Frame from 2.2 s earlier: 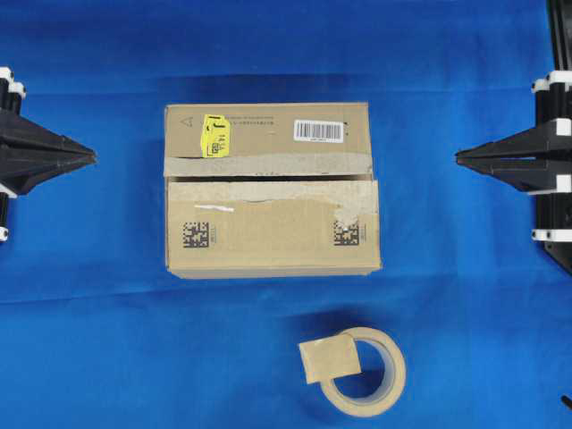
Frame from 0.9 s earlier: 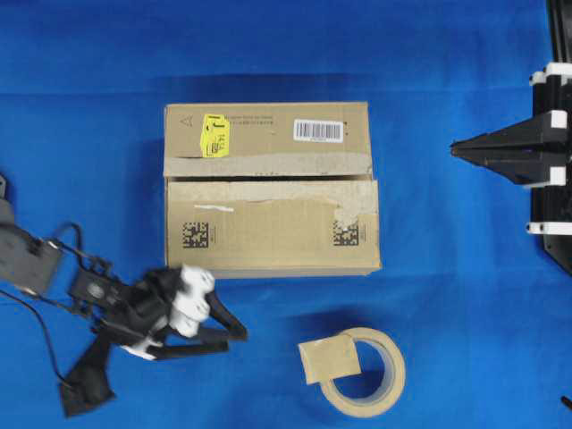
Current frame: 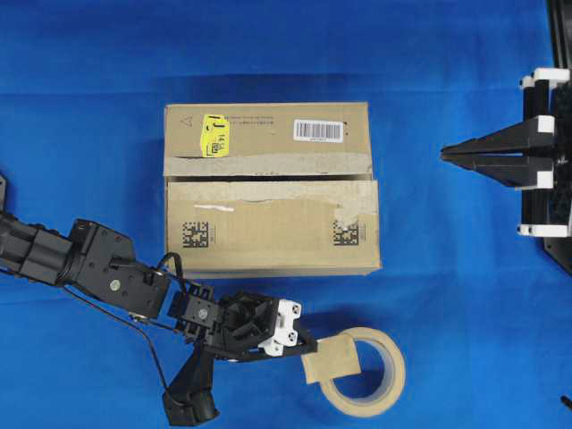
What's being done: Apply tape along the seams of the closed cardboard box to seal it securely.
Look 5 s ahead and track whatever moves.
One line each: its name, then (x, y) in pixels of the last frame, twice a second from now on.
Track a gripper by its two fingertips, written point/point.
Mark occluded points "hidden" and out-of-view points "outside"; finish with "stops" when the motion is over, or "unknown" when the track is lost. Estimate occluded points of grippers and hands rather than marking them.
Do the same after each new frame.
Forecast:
tan piece of tape: (330, 358) (338, 362) (351, 369) (323, 285) (300, 214) (280, 182) (264, 176) stops
robot's left gripper: (327, 357)/(306, 359) (312, 361)/(310, 361) (344, 375)/(342, 375) (332, 317)/(330, 318) (282, 182)/(281, 184) (270, 167)/(269, 169) (245, 165)/(244, 167) stops
robot's right gripper: (454, 159)/(454, 152) (454, 160)/(454, 153) (454, 163)/(453, 155) (454, 167)/(454, 160) (448, 169)/(448, 162) (439, 171)/(438, 164) (433, 172)/(432, 165) (407, 175)/(407, 168) (345, 180)/(344, 165) (265, 181)/(269, 136) (259, 188)/(264, 148)

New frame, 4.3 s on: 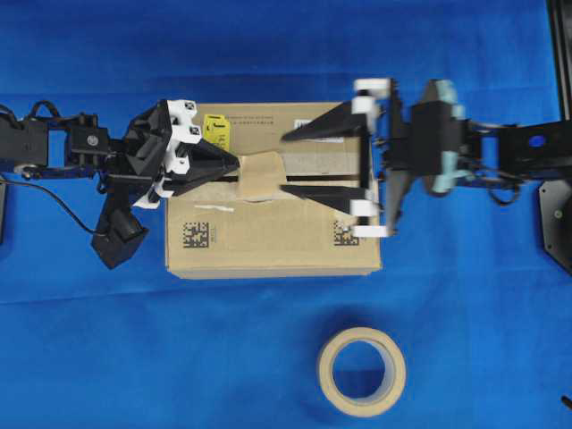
robot's left gripper: (243, 164)/(242, 165) (243, 163)/(242, 165) (244, 164)/(243, 165) (249, 165)/(248, 167) (249, 165)/(247, 167) (241, 169)/(237, 173) (247, 163)/(224, 178) (241, 162)/(215, 176) (242, 148)/(220, 167) (248, 139)/(247, 163) (250, 170)/(250, 174)
robot's right gripper: (286, 188)/(289, 132) (260, 187)/(264, 145) (260, 179)/(265, 140) (263, 192)/(267, 154) (263, 192)/(268, 155) (263, 191)/(268, 154) (263, 191)/(268, 154) (266, 194)/(271, 157) (267, 194)/(272, 157) (266, 193)/(271, 157) (267, 177)/(268, 171)

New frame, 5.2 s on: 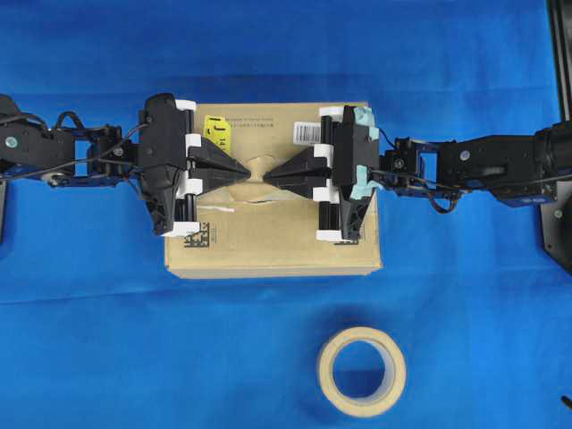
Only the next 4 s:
robot's left gripper: (251, 174)/(251, 178) (252, 173)/(252, 177) (245, 173)/(245, 178) (227, 173)/(227, 177) (255, 180)/(255, 185) (256, 194)/(256, 199) (233, 202)/(233, 206) (213, 209)/(213, 213) (155, 171)/(154, 176)
robot's right gripper: (267, 178)/(268, 172) (256, 162)/(257, 156) (254, 169)/(255, 164) (284, 169)/(285, 164) (259, 175)/(260, 170) (260, 188)/(260, 183) (275, 190)/(275, 185) (301, 188)/(302, 183) (332, 161)/(332, 155)

